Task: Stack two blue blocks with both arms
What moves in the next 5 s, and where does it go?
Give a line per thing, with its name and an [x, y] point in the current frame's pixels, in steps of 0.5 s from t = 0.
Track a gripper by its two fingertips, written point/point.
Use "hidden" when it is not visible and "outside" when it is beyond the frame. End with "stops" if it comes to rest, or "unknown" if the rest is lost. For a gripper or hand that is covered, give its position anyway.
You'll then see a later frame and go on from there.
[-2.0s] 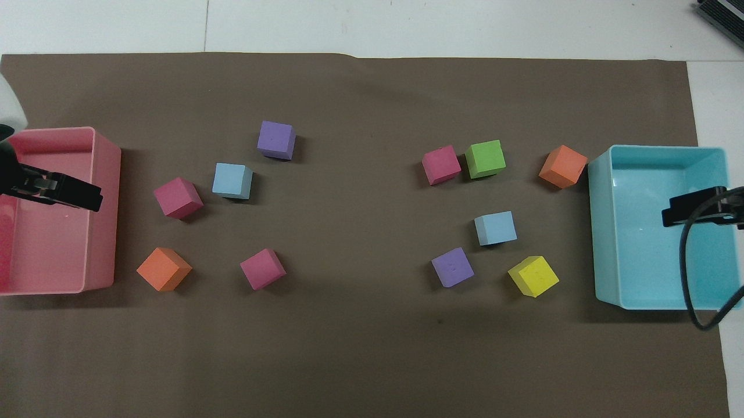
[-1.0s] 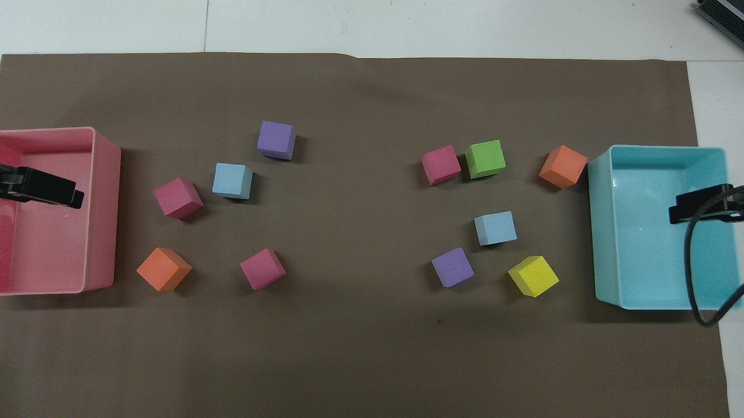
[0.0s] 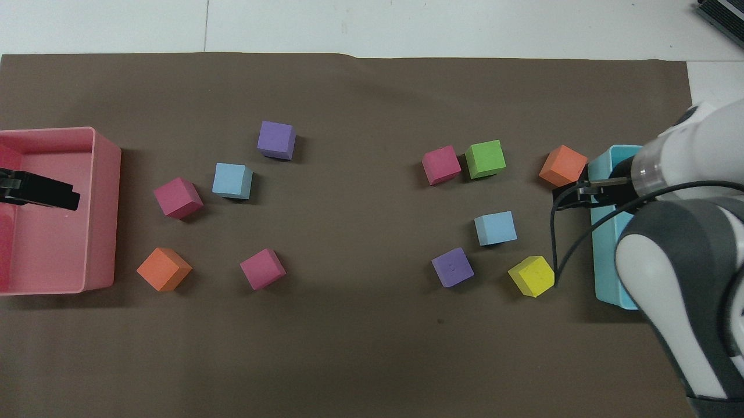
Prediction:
light blue block: [495, 228] [495, 228] [495, 228] [495, 228] [493, 229] [496, 225] [508, 216] [452, 209] [387, 214] [366, 216] hidden
robot's right gripper: [614, 201]/[560, 203] [537, 204]/[492, 207] [519, 216]/[479, 222] [509, 219]/[471, 225] [502, 221]/[476, 226] [504, 217]/[479, 222] [518, 205]/[490, 210] [463, 201]/[433, 204] [392, 210]/[365, 210] [374, 206]/[348, 207] [377, 208]/[352, 208]

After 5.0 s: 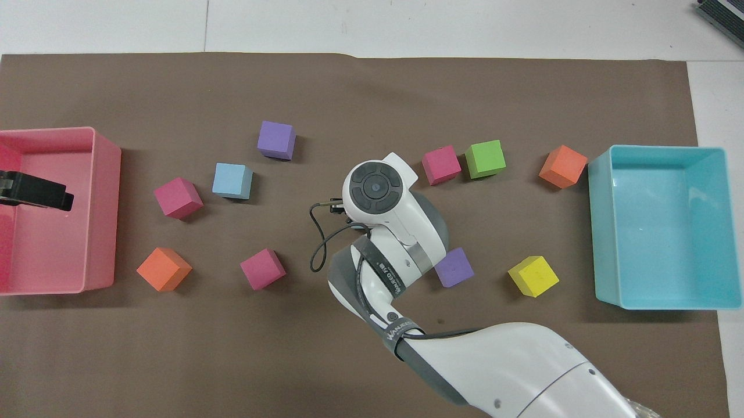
robot's left gripper: [63, 201]/outside [63, 201]/outside [64, 201]/outside [66, 201]/outside [66, 199]/outside [93, 186]/[27, 176] [150, 175]/[93, 166] [198, 174]/[150, 167] [235, 170]/[191, 165] [257, 175]/[216, 175] [259, 178]/[219, 178]
robot's right gripper: [377, 208]/[352, 208] [378, 213]/[353, 212] [378, 213]/[353, 213] [383, 214]/[349, 216] [387, 206]/[346, 209] [419, 189]/[374, 192] [465, 184]/[424, 185] [449, 189]/[424, 190] [404, 206]/[402, 205] [400, 216]/[400, 216] [400, 217]/[400, 217]

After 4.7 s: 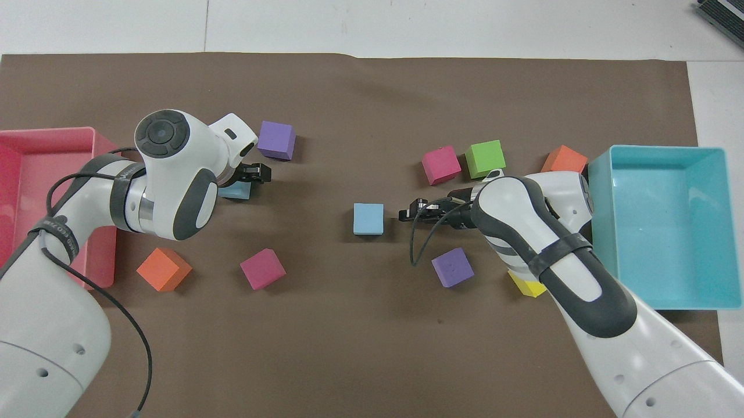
light blue block: [233, 180] [235, 183] [228, 185] [282, 189] [351, 189] hidden hidden hidden hidden hidden hidden
robot's left gripper: [259, 177]/[219, 177] [250, 183]/[224, 184] [243, 184]/[217, 185] [293, 187]/[266, 189] [364, 190]/[338, 193] [378, 200]/[352, 203] [382, 209]/[355, 211] [380, 215]/[354, 216] stops

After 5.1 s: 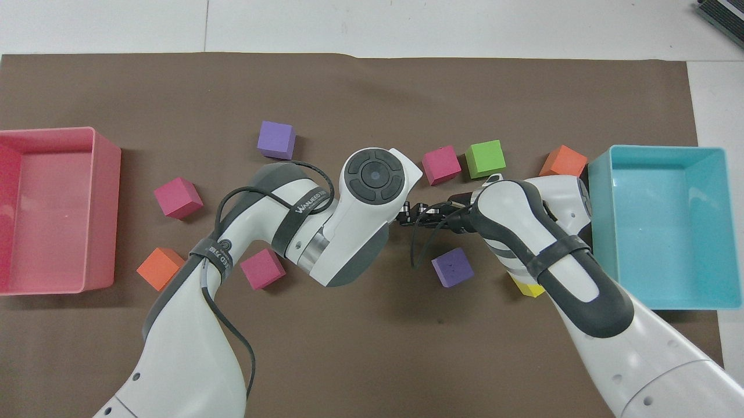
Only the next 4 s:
robot's left gripper: [384, 216]/[352, 218] [388, 213]/[346, 216] [362, 205]/[314, 210] [268, 209]/[213, 209] [190, 206]/[128, 202] [140, 180]/[74, 179] [135, 207]/[69, 203] [126, 208]/[59, 204] [127, 203]/[60, 200]
robot's right gripper: [401, 221]/[401, 221] [401, 221]/[401, 221] [401, 220]/[401, 220] [412, 210]/[411, 209] [476, 196]/[451, 200] [540, 190]/[496, 200] [617, 179]/[566, 181] [692, 204]/[631, 204] outside/[685, 219]

